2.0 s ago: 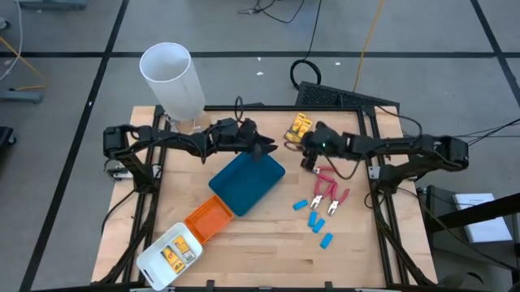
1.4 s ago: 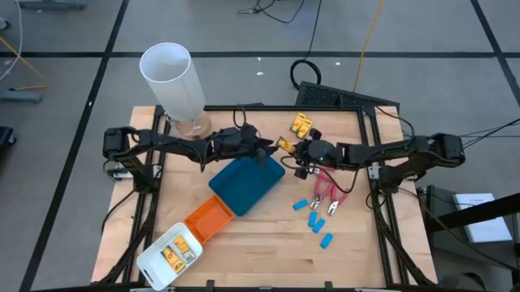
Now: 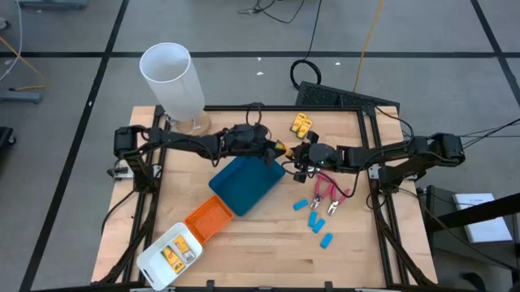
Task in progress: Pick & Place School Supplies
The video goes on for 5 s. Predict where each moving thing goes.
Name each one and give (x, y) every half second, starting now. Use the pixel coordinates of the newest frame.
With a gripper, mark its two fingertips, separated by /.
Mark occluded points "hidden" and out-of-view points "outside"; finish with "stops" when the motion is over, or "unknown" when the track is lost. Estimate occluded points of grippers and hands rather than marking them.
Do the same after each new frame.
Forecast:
small yellow box: (284, 148) (284, 149) (283, 147) (280, 149) (257, 173) (235, 197) (206, 225) (189, 235) (171, 245) (170, 242) (171, 238)
robot's left gripper: (281, 145)/(286, 151) (282, 147)/(284, 149) (277, 139)/(278, 142) (274, 142)/(275, 143) (275, 141)/(275, 142) (255, 173)/(255, 174) (207, 218)/(207, 219) (177, 237)/(178, 239) (168, 240)/(168, 242) (165, 233)/(167, 235) (163, 234)/(170, 242)

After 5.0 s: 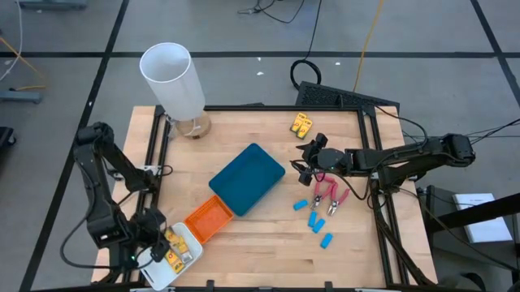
small yellow box: (171, 238) (173, 238) (174, 238) (182, 241) (189, 243) stops
robot's left gripper: (163, 234)/(170, 242) (173, 244)/(178, 255) (163, 225)/(170, 232) (170, 242)/(175, 249) (179, 244)/(182, 249) (230, 230)/(229, 240) (255, 179)/(255, 186) (251, 132)/(252, 136) (244, 115)/(247, 118) stops
robot's right gripper: (290, 160)/(296, 148) (290, 160)/(296, 148) (290, 160)/(296, 148) (290, 160)/(296, 148) (290, 160)/(296, 148) (289, 159)/(295, 147) (288, 161)/(294, 148) (293, 136)/(301, 129) (293, 129)/(301, 122) (298, 136)/(307, 130) (296, 151)/(304, 143)

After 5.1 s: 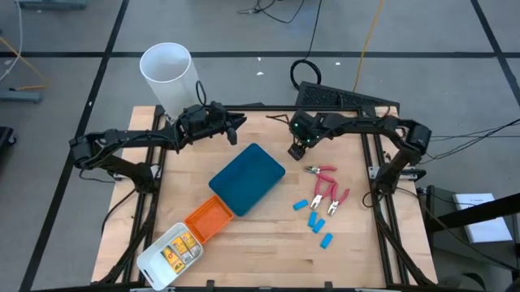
small yellow box: hidden (304, 148) (304, 149) (304, 156) (303, 159) hidden hidden hidden (305, 156) (304, 162) (303, 164)
robot's right gripper: (294, 149)/(302, 141) (300, 135)/(308, 126) (310, 139)/(317, 130) (316, 152)/(323, 143) (308, 159)/(311, 148) (307, 164)/(309, 153) (310, 163)/(311, 156) (310, 158)/(311, 154) (309, 151)/(309, 150) (307, 156)/(309, 150) (309, 170)/(311, 160)

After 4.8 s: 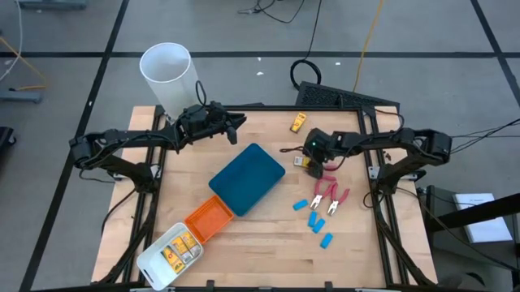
small yellow box: (304, 162) (301, 166) (301, 164) (300, 161) (297, 151) (289, 143) (287, 145) stops
robot's left gripper: (245, 114)/(247, 117) (245, 114)/(247, 117) (245, 114)/(247, 117) (245, 114)/(247, 117) (245, 116)/(248, 119) (256, 142)/(257, 145) (255, 139)/(258, 143) (273, 143)/(279, 149) (275, 143)/(280, 149) stops
robot's right gripper: (306, 165)/(309, 156) (310, 173)/(312, 163) (311, 171)/(312, 164) (306, 166)/(307, 159) (301, 156)/(303, 149) (293, 147)/(294, 139) stops

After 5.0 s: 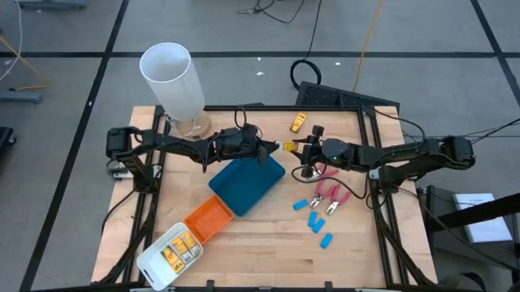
small yellow box: (286, 146) (285, 148) (283, 155) (280, 161) (235, 210) (195, 247) (173, 255) (168, 257) stops
robot's left gripper: (278, 143)/(279, 145) (278, 138)/(279, 139) (277, 134)/(278, 135) (271, 155)/(271, 157) (234, 207)/(234, 209) (192, 239)/(192, 240) (167, 243)/(167, 245) (163, 245)/(166, 250) (183, 228)/(185, 234) (231, 204)/(231, 210) (262, 167)/(262, 170)
robot's right gripper: (290, 150)/(292, 141) (290, 148)/(295, 137) (299, 145)/(306, 133) (306, 146)/(313, 135) (302, 149)/(310, 138) (297, 151)/(304, 140) stops

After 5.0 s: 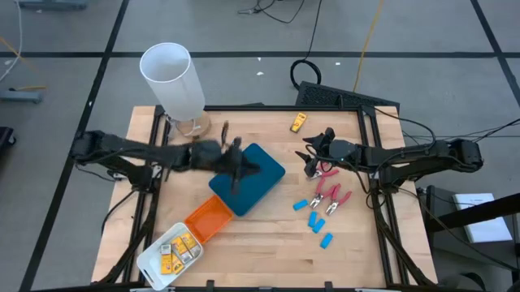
small yellow box: (298, 122) (298, 122) (298, 122) hidden hidden hidden hidden hidden (304, 142) (308, 143) (309, 143)
robot's left gripper: (262, 167)/(262, 170) (260, 135)/(263, 139) (255, 122)/(261, 128) (258, 123)/(266, 135) (264, 131)/(270, 143) stops
robot's right gripper: (296, 151)/(302, 140) (298, 152)/(305, 141) (301, 144)/(309, 135) (294, 122)/(302, 115) (292, 120)/(299, 113) (295, 141)/(300, 133) (306, 139)/(313, 130) (295, 154)/(303, 146) (305, 158)/(313, 150) (312, 150)/(317, 140) (316, 143)/(321, 133)

